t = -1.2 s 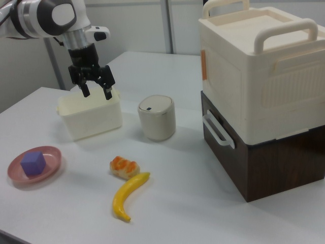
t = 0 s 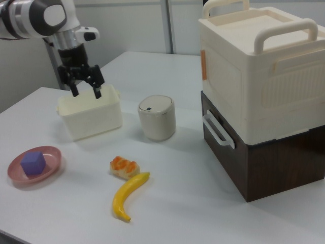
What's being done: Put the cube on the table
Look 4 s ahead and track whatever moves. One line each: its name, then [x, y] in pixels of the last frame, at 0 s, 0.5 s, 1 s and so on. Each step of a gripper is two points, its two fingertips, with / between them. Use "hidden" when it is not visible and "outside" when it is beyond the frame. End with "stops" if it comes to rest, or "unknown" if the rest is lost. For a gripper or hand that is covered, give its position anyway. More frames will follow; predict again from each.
purple cube: [34, 164] [34, 164] [34, 164] [34, 164] [35, 160] [36, 155] [41, 151] [73, 152] [106, 152]
robot gripper: [76, 96]/[99, 98] [48, 111]/[71, 112] [20, 127]/[44, 127] [15, 152]/[39, 151] [19, 157]/[41, 157] [23, 152]/[41, 153] [30, 147]/[45, 149] [60, 139]/[78, 141] [89, 132]/[111, 133]

